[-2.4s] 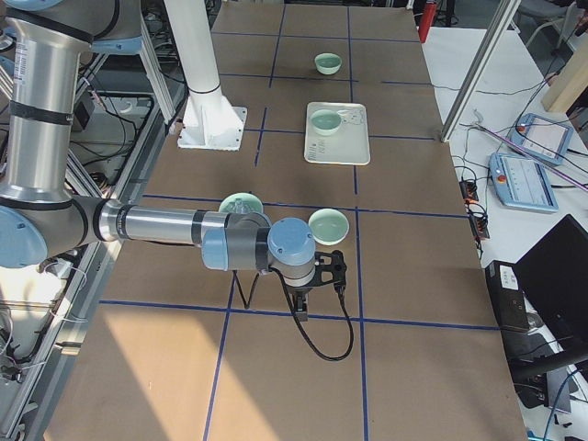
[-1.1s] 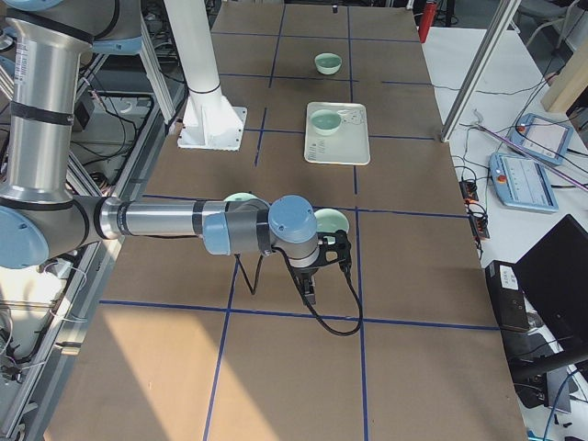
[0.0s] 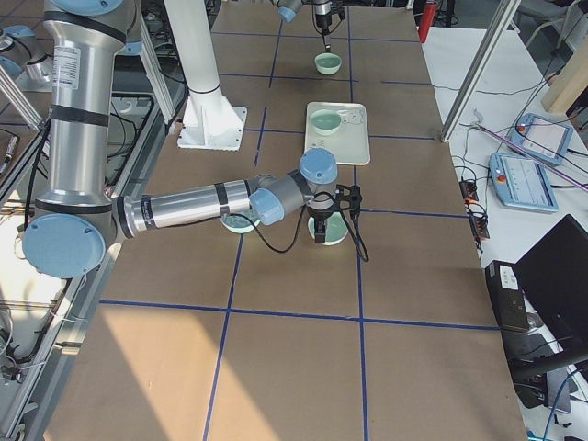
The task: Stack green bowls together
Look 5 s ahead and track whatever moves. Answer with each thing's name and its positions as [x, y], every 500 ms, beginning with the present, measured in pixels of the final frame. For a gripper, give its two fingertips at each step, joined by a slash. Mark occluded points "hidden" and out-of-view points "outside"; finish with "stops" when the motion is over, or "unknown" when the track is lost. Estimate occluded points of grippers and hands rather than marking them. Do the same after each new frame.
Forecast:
light green bowl: [328, 63] [328, 63] [328, 61] [329, 58] [335, 58] [349, 59] [342, 79] [334, 103] [330, 112] [326, 119] [326, 119]
light green bowl: [328, 227] [328, 227] [328, 227] [328, 227] [328, 227] [328, 227] [332, 221] [337, 215] [342, 204] [347, 188] [352, 136]
robot's left gripper: [326, 44]/[328, 52] [322, 52]/[325, 60] [322, 57]/[324, 62] [323, 59]/[323, 59] [332, 49]/[332, 50] [342, 52]/[342, 52] [336, 76]/[337, 76] [325, 98]/[326, 98] [321, 105]/[321, 106] [321, 101]/[326, 105] [328, 83]/[336, 90]
robot's right gripper: [323, 213]/[322, 240] [323, 211]/[323, 235] [322, 212]/[321, 236] [323, 221]/[323, 244] [326, 233]/[326, 256] [326, 238]/[326, 256] [325, 243]/[325, 245] [334, 230]/[334, 232] [340, 223]/[340, 224] [344, 200]/[344, 202] [350, 152]/[350, 153]

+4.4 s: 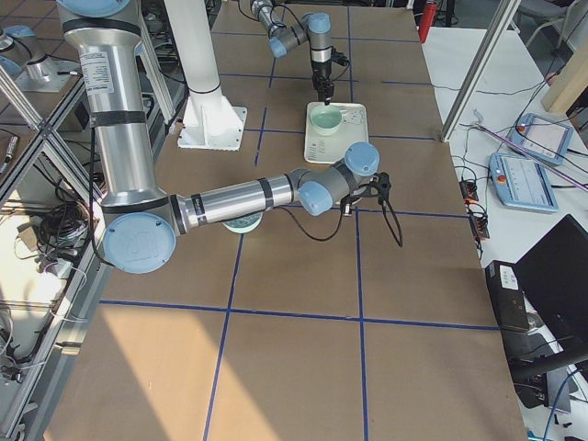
light green bowl: [346, 194] [351, 141] [344, 127] [336, 117] [327, 107] [327, 112] [326, 117] stops
robot's left gripper: [321, 102]/[326, 105] [326, 85]/[335, 92] [341, 62]/[347, 69] [350, 39]/[353, 48] [353, 23]/[355, 32] [354, 22]/[355, 32] [354, 22]/[355, 32] [350, 13]/[350, 22] outside/[342, 2] outside outside/[326, 0]
robot's right gripper: [343, 205]/[343, 207] [351, 158]/[351, 159] [332, 123]/[332, 125] [321, 116]/[321, 117] [324, 117]/[324, 118] [326, 115]/[325, 120] [334, 109]/[331, 127] [337, 136]/[339, 154] [339, 181]/[347, 203] [324, 237]/[330, 266] [316, 267]/[318, 299]

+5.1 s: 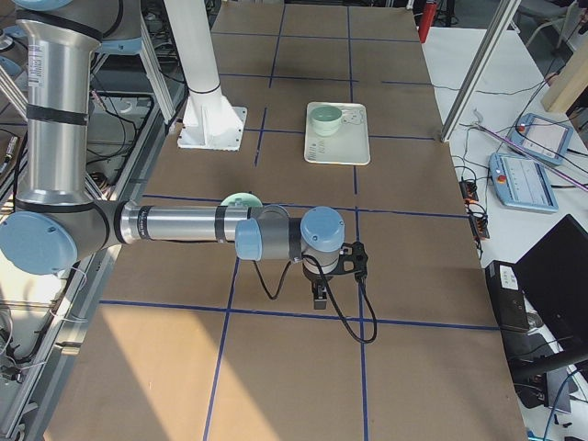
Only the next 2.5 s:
robot's right gripper: [317, 271]/[319, 303] [319, 289]/[322, 321] [321, 283]/[324, 316] stops

